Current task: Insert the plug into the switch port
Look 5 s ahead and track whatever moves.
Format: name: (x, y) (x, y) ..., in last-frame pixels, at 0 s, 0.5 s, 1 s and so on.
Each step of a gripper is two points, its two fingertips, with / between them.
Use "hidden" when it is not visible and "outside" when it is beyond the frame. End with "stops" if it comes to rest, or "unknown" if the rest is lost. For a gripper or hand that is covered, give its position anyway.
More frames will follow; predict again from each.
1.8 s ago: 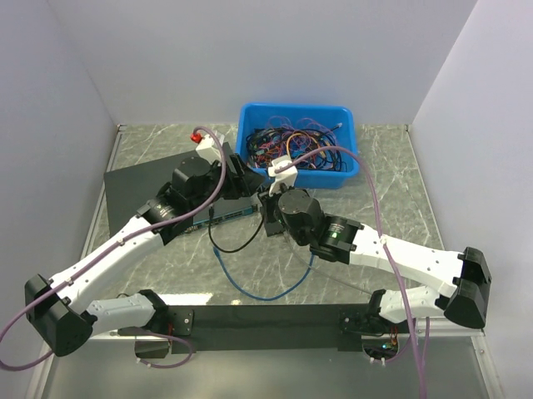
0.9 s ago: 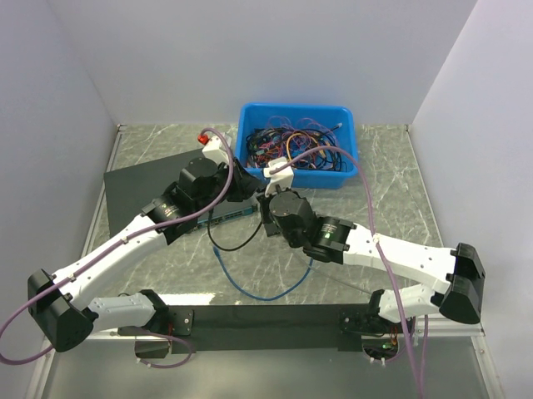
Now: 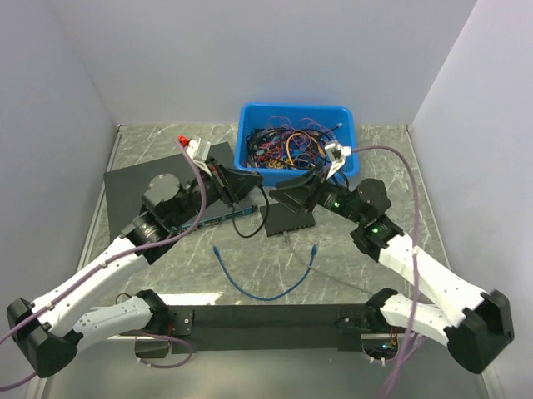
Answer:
black ethernet cable: (250, 215) (259, 223) (261, 224) (264, 225) (269, 227) (271, 228) (283, 227) (326, 226) (340, 238) (339, 245) (337, 249)
robot's left gripper: (259, 174)/(261, 175) (270, 189)/(271, 192) (273, 189)/(274, 192) (275, 191)/(276, 193) (281, 192)/(282, 195) (284, 192)/(285, 194) (275, 183)/(288, 197) (265, 180)/(284, 189) (268, 188)/(289, 193) (272, 193)/(291, 197) (272, 195)/(291, 198)
robot's right gripper: (270, 191)/(275, 184) (272, 199)/(267, 197) (279, 205)/(272, 201) (280, 205)/(274, 201) (281, 206)/(278, 202) (280, 203)/(279, 201) (282, 195)/(282, 194) (315, 187)/(317, 187) (309, 220)/(311, 220) (299, 237)/(301, 237) (295, 241)/(297, 241)

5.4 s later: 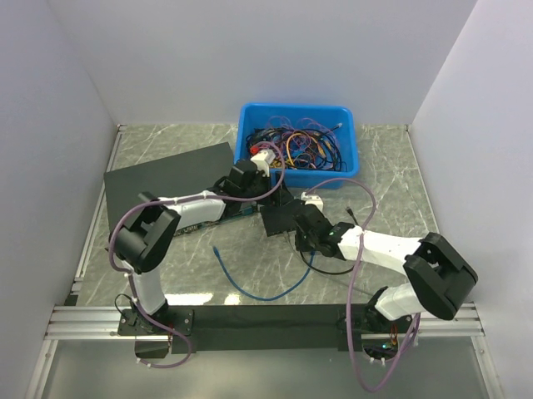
robot's left gripper: (276, 195)/(293, 198) (279, 197)/(295, 200) (280, 196)/(295, 199) (279, 196)/(294, 199) (277, 200)/(292, 203) (279, 199)/(293, 202) (280, 201)/(295, 204) (282, 201)/(296, 204) (287, 202)/(300, 206) (282, 195)/(297, 199) (278, 193)/(293, 198)
robot's right gripper: (297, 243)/(299, 243) (298, 243)/(300, 243) (296, 242)/(298, 241) (294, 240)/(296, 240) (293, 239)/(295, 239) (296, 239)/(298, 239) (296, 240)/(298, 240) (293, 235)/(295, 235) stops

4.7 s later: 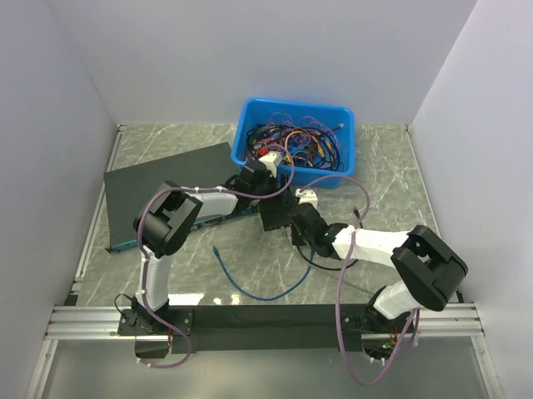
small black network switch: (285, 213) (285, 213) (284, 215) (282, 220) (281, 221) (280, 220) (279, 219) (279, 220) stops
robot's left gripper: (276, 193)/(292, 197) (280, 195)/(295, 199) (282, 199)/(296, 204) (277, 207)/(291, 213) (279, 206)/(292, 212) (281, 205)/(294, 211) (282, 206)/(294, 212) (283, 207)/(294, 214) (285, 209)/(294, 217) stops
robot's right gripper: (294, 234)/(296, 234) (294, 233)/(296, 233) (290, 244)/(292, 243) (294, 247)/(296, 247) (295, 245)/(297, 245) stops

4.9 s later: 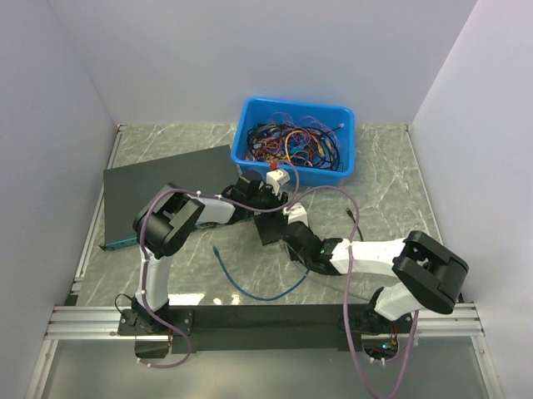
robot's left gripper: (285, 212)/(294, 220) (285, 212)/(294, 221) (280, 211)/(291, 220) (284, 208)/(295, 218) (289, 210)/(300, 221) (284, 210)/(300, 224) (284, 205)/(302, 218) (282, 207)/(301, 219) (277, 212)/(297, 224) (263, 197)/(286, 206) (202, 174)/(231, 171)
robot's right gripper: (292, 244)/(294, 243) (292, 243)/(294, 242) (291, 237)/(293, 237) (293, 237)/(295, 236) (297, 238)/(299, 238) (295, 239)/(297, 238) (299, 232)/(301, 231) (298, 230)/(302, 230) (295, 224)/(301, 224) (279, 223)/(288, 221) (248, 249)/(256, 243)

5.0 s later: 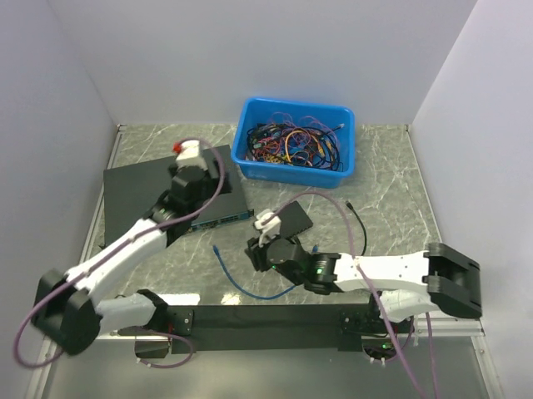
blue ethernet cable: (265, 279) (265, 279) (265, 279) (266, 279) (275, 275) (286, 266) (292, 264) (293, 262) stops
robot's left gripper: (198, 177)/(227, 172) (162, 194)/(191, 183) (156, 199)/(187, 188) (155, 199)/(185, 188) (159, 198)/(189, 189) (209, 188)/(232, 186) (242, 194)/(254, 197) (251, 198)/(257, 200) (253, 202)/(260, 206) (254, 205)/(261, 208) (255, 207)/(260, 210)
robot's right gripper: (245, 250)/(253, 244) (219, 259)/(225, 254) (210, 259)/(216, 255) (219, 258)/(221, 257) (235, 256)/(235, 256) (255, 237)/(255, 237) (262, 233)/(262, 233) (262, 233)/(262, 233) (262, 233)/(262, 233) (263, 231)/(263, 231) (264, 228)/(264, 228)

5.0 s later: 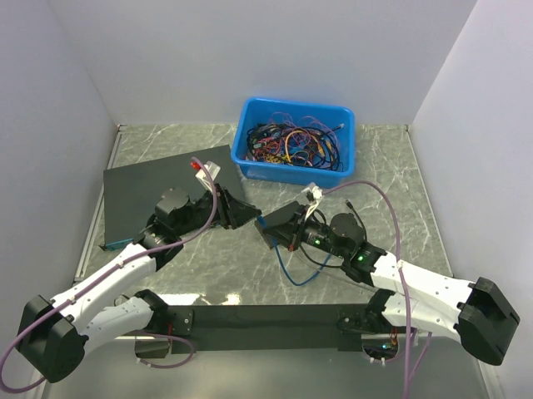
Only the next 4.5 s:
robot's right gripper: (264, 228)/(264, 228) (263, 228)/(263, 228) (263, 228)/(263, 228) (261, 225)/(273, 216) (270, 217)/(281, 210) (260, 224)/(269, 217) (255, 224)/(262, 219) stops

